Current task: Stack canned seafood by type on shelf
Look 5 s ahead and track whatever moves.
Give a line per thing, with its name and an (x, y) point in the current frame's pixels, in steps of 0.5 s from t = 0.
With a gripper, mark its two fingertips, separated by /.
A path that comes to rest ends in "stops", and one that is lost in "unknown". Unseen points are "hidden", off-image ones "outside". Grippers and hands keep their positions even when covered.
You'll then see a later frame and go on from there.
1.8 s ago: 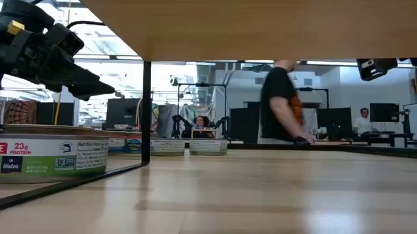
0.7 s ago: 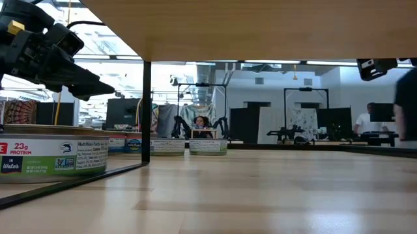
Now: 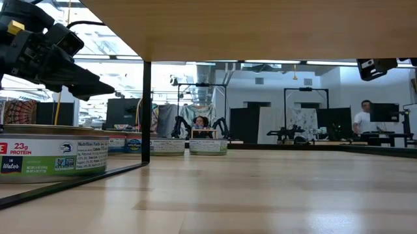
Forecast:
robot's left gripper: (108, 97)/(95, 89) (108, 97)/(95, 89) (107, 99)/(97, 86) (109, 102)/(105, 89) (114, 82)/(107, 67) (120, 36)/(111, 18) (123, 42)/(118, 28) (142, 47)/(145, 40) (142, 38)/(146, 32) (140, 50)/(141, 46) (144, 51)/(145, 48)
robot's right gripper: (394, 32)/(356, 54) (394, 32)/(356, 54) (391, 17)/(353, 40) outside outside outside outside/(335, 5) (291, 39)/(292, 51) (228, 54)/(231, 61) (203, 99)/(207, 100) (217, 133)/(224, 135)

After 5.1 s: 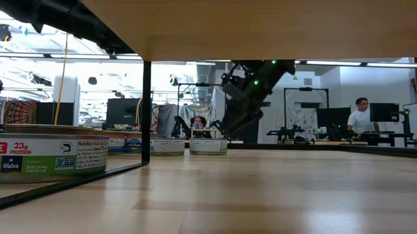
green-and-white tuna can: (208, 146) (212, 146) (213, 146) (215, 145) (239, 136) (241, 136) (239, 136) (239, 136) (240, 136) (242, 136) (244, 136)
robot's left gripper: (147, 50)/(149, 46) (154, 59)/(157, 56) (153, 59)/(155, 56) (153, 59)/(155, 57) (152, 66)/(155, 63) (152, 66)/(156, 62) (151, 70)/(154, 66) (147, 78)/(148, 76) (143, 84)/(144, 82) (142, 85)/(143, 84) (141, 87)/(141, 86)
robot's right gripper: (216, 134)/(223, 136) (230, 147)/(234, 147) (230, 132)/(233, 132) (229, 147)/(232, 147) (257, 156)/(260, 155) (262, 126)/(264, 125) (245, 105)/(243, 100) (233, 114)/(220, 108) (241, 125)/(223, 120) (251, 124)/(226, 121) (254, 132)/(232, 129)

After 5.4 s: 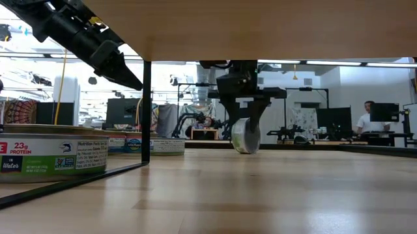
robot's left gripper: (140, 88)/(141, 87) (140, 88)/(141, 87) (141, 86)/(142, 85) (141, 84)/(142, 82) (134, 39)/(133, 34) (129, 42)/(127, 36) (129, 42)/(127, 37) (129, 42)/(127, 36) (131, 60)/(130, 58) (130, 75)/(132, 77) (132, 73)/(134, 74)
robot's right gripper: (249, 134)/(235, 133) (250, 108)/(242, 109) (228, 14)/(223, 31) outside outside/(205, 17) outside/(206, 33) (205, 4)/(211, 49) (206, 29)/(209, 61) (184, 95)/(192, 102) (178, 123)/(188, 125) (173, 122)/(184, 123)

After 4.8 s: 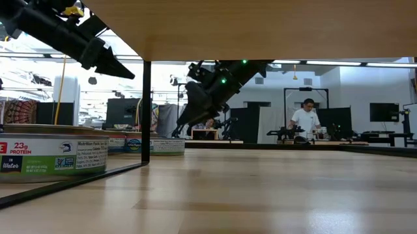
green-and-white tuna can: (166, 147) (166, 147) (166, 147) (166, 147) (197, 147) (247, 148) (259, 148) (260, 148) (261, 148) (265, 148) (275, 143)
robot's left gripper: (131, 74)/(133, 76) (132, 73)/(134, 74) (126, 55)/(129, 54) (125, 51)/(128, 48) (125, 53)/(127, 50) (125, 54)/(127, 51) (126, 53)/(127, 49) (127, 50)/(128, 45) (129, 56)/(130, 52) stops
robot's right gripper: (177, 127)/(187, 127) (165, 106)/(174, 109) (157, 116)/(166, 116) (163, 125)/(172, 126) (204, 147)/(210, 141) (248, 115)/(255, 110) (259, 125)/(270, 127) (265, 139)/(276, 141) (273, 144)/(278, 144) (270, 140)/(275, 140) (287, 150)/(288, 150)

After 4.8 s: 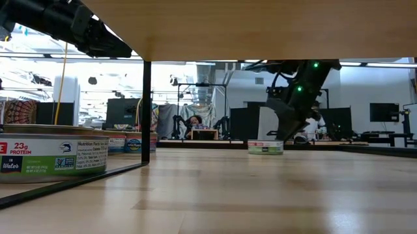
green-and-white tuna can: (266, 148) (290, 136) (278, 136) (278, 136) (277, 136) (276, 136) (275, 136) (276, 136) (270, 122) (260, 101) hidden
robot's left gripper: (130, 55)/(131, 51) (130, 55)/(131, 51) (130, 55)/(131, 51) (130, 55)/(131, 51) (131, 52)/(132, 49) (130, 54)/(131, 51) (130, 55)/(131, 52) (130, 55)/(131, 53) (130, 56)/(130, 53) (161, 32)/(163, 27) (198, 16)/(205, 20)
robot's right gripper: (279, 148)/(283, 147) (301, 155)/(302, 155) (300, 148)/(302, 148) (279, 110)/(283, 109) (277, 121)/(271, 112) (275, 128)/(261, 119) (279, 130)/(261, 121) (281, 138)/(260, 131) (275, 131)/(267, 128) (245, 71)/(241, 66) (232, 41)/(230, 37)

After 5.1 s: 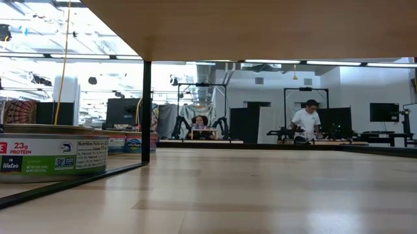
robot's left gripper: (202, 16)/(209, 21) (213, 16)/(220, 21) (217, 1)/(219, 5) outside outside outside outside outside outside outside outside
robot's right gripper: (232, 40)/(230, 37) (228, 20)/(225, 16) outside outside (255, 35)/(264, 45) (258, 45)/(268, 56) (258, 43)/(268, 53) (258, 41)/(268, 52) (258, 41)/(268, 52) (255, 38)/(255, 50) (229, 30)/(223, 46)

